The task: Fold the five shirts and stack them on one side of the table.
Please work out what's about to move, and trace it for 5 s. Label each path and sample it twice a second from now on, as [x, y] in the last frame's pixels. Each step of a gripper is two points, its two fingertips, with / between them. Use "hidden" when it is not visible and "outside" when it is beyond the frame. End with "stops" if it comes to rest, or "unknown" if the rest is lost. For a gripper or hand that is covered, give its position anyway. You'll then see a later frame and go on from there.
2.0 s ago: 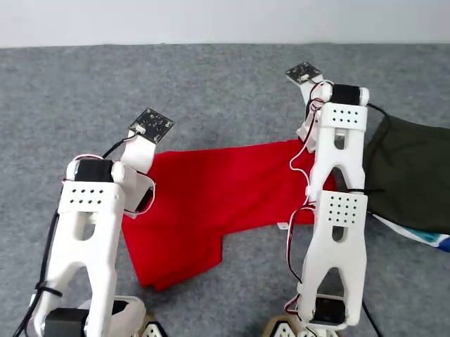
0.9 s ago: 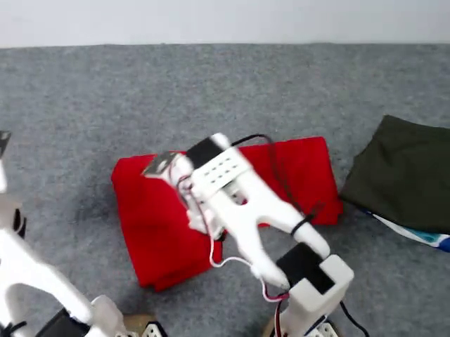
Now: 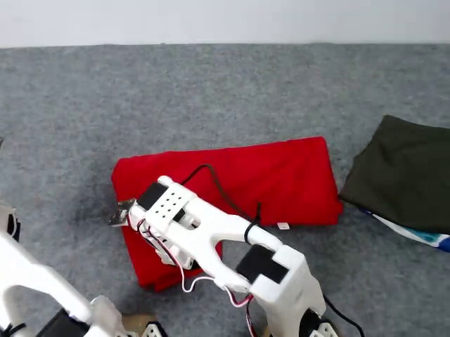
left gripper: [10, 240]/[13, 238] [13, 242]/[16, 240] [13, 242]/[16, 240] [13, 242]/[16, 240] [13, 242]/[16, 240] [15, 242]/[18, 240] [17, 241]/[20, 240] [19, 240]/[22, 239] stops
right gripper: [186, 263]/[195, 239] [187, 263]/[198, 240] [190, 263]/[200, 242] [189, 258]/[193, 250] [200, 250]/[203, 245] [214, 242]/[217, 237] [212, 250]/[217, 241] [210, 259]/[217, 245] [215, 259]/[223, 243] [223, 253]/[233, 237] [201, 265]/[212, 245]

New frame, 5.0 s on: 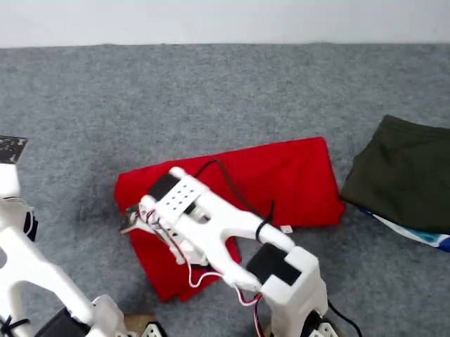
red shirt: [219, 207] [219, 207] [221, 207] [222, 207] [223, 208] [223, 208] [221, 209] [221, 211] [222, 208] [226, 201] [228, 199]
right gripper: [201, 265]/[212, 245] [202, 263]/[207, 254] [217, 253]/[220, 248] [220, 251]/[225, 242] [216, 258]/[225, 241] [202, 284]/[212, 259] [189, 287]/[197, 264] [189, 274]/[193, 263] [183, 247]/[186, 242] [183, 214]/[185, 209] [181, 197]/[186, 187]

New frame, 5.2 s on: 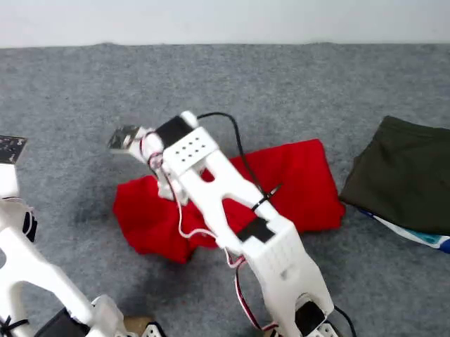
right gripper: [179, 197]/[186, 183] [179, 255]/[187, 235] [186, 264]/[193, 250] [191, 251]/[195, 243] [189, 224]/[193, 217] [186, 198]/[190, 192] [184, 206]/[188, 197] [181, 199]/[186, 191] [171, 188]/[177, 180] [168, 187]/[174, 179] [174, 175]/[178, 168]

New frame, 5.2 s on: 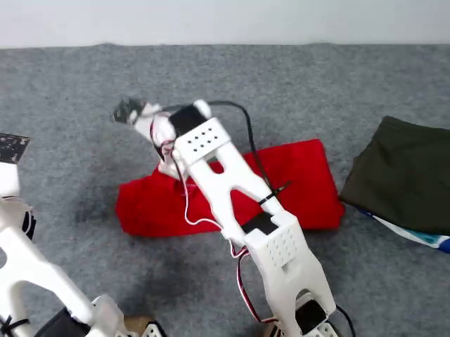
right gripper: [176, 170]/[180, 164] [175, 167]/[179, 161] [174, 165]/[177, 159] [162, 177]/[166, 170] [146, 200]/[150, 194] [147, 211]/[151, 204] [185, 205]/[188, 199] [218, 201]/[222, 196] [216, 206]/[219, 201] [212, 190]/[219, 181] [273, 179]/[289, 169]

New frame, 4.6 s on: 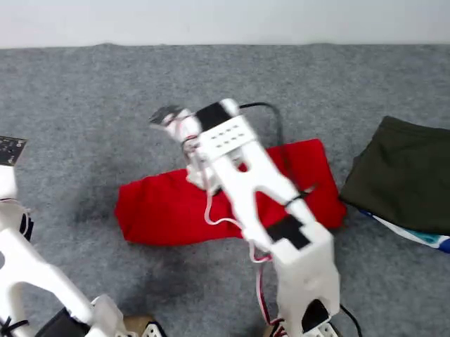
red shirt: [231, 197] [231, 197] [231, 197] [229, 198] [213, 200] [183, 205] [178, 209] [177, 212] [177, 215] [175, 213] [173, 211]
left gripper: [20, 239]/[22, 237] [20, 239]/[22, 237] [20, 239]/[22, 237] [20, 239]/[22, 237] [20, 239]/[22, 237] [21, 240]/[23, 238] [24, 244]/[27, 242] [22, 244]/[25, 243] [13, 249]/[16, 247] [6, 258]/[9, 256] [8, 260]/[11, 258]
right gripper: [212, 185]/[219, 176] [283, 179]/[301, 169] [307, 181]/[322, 174] [304, 182]/[310, 178] [254, 180]/[258, 175] [171, 202]/[175, 197] [149, 200]/[155, 193] [172, 200]/[181, 185] [136, 237]/[141, 223] [138, 211]/[143, 201] [140, 198]/[146, 190]

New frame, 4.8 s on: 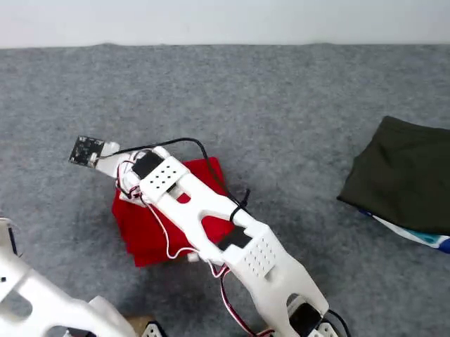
red shirt: [173, 211] [173, 211] [173, 211] [173, 211] [199, 205] [238, 174] [239, 162] [239, 162] [236, 165] stops
right gripper: [132, 197]/[136, 189] [152, 201]/[159, 191] [172, 207]/[180, 198] [192, 215]/[197, 209] [228, 203]/[232, 198] [270, 157]/[272, 151] [257, 135]/[263, 129] [244, 163]/[251, 156] [226, 192]/[232, 185] [222, 153]/[229, 150] [227, 155]/[234, 155]

